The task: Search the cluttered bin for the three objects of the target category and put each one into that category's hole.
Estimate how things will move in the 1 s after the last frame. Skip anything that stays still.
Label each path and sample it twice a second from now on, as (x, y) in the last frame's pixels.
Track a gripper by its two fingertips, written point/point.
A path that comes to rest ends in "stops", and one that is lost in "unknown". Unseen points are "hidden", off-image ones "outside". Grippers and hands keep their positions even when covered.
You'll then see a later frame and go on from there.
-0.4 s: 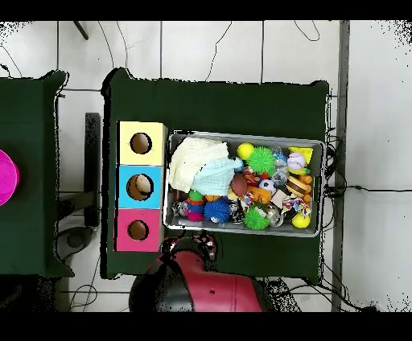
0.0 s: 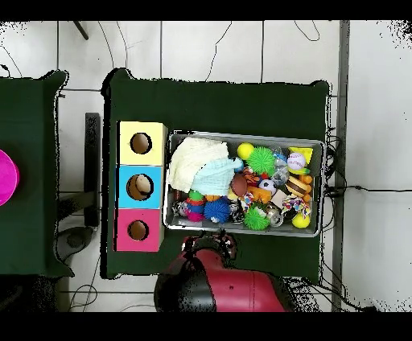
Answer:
gripper: (211, 232)/(226, 230) (229, 230)/(243, 228) (242, 228)/(256, 226)

